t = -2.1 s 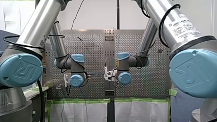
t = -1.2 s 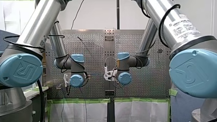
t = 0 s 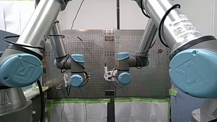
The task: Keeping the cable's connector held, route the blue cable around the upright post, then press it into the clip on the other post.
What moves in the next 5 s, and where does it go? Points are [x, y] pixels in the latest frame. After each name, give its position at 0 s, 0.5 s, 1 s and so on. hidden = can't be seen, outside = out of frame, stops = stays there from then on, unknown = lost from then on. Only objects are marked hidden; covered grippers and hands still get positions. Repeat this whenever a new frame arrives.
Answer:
blue cable with connector: [82, 91] [82, 91] [82, 92] [81, 93] [81, 93] [81, 92] [79, 88] [78, 83] [77, 78] [77, 73] [75, 70]
robot's left gripper: [85, 74] [85, 74] [85, 76] [85, 76] [85, 76] [84, 76] [81, 72] [81, 61] [80, 48] [76, 36] [75, 29]
robot's right gripper: [116, 72] [116, 72] [116, 77] [116, 79] [116, 79] [116, 80] [107, 67] [106, 49] [105, 46] [104, 40] [103, 33]

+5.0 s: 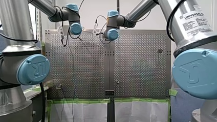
blue cable with connector: [75, 70] [77, 69] [70, 69] [69, 71] [68, 73] [68, 75] [70, 77] [74, 79] [79, 81] [80, 83] [81, 84]
robot's left gripper: [75, 29] [74, 29] [71, 29] [67, 36] [72, 42] [74, 43] [75, 44] [77, 49] stops
robot's right gripper: [103, 33] [104, 30] [102, 31] [103, 34] [103, 37] [103, 46] [103, 55] [103, 66] [104, 76] [106, 86] [109, 98]

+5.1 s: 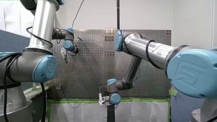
blue cable with connector: [81, 84] [81, 83] [82, 83] [83, 82] [84, 80] [85, 79] [86, 78] [87, 77] stops
robot's left gripper: [78, 50] [78, 50] [78, 50] [78, 50] [78, 50] [77, 51] [77, 51] [77, 51] [76, 52] [76, 54] [77, 56]
robot's right gripper: [109, 101] [112, 106] [116, 111] [118, 108] [122, 98] [124, 89] [127, 91] [133, 94] [139, 95] [135, 95] [134, 95]

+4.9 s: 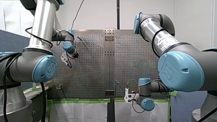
robot's left gripper: [77, 56] [75, 58] [73, 56] [71, 52] [73, 48] [73, 42] [72, 36] [73, 31] [75, 29] [77, 31] [77, 34]
robot's right gripper: [134, 95] [134, 95] [133, 95] [132, 95] [132, 95] [132, 95] [131, 95] [130, 95] stops

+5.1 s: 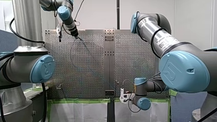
robot's left gripper: [77, 35] [75, 36] [72, 35] [72, 35] [78, 35] [86, 37] [90, 42] [91, 48] [88, 48] [91, 52] [89, 55]

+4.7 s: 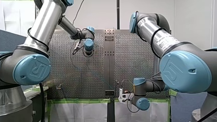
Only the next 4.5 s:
robot's left gripper: [90, 52] [89, 56] [88, 61] [89, 68] [92, 77] [96, 79] [100, 85] [105, 88] [108, 90] [112, 91]

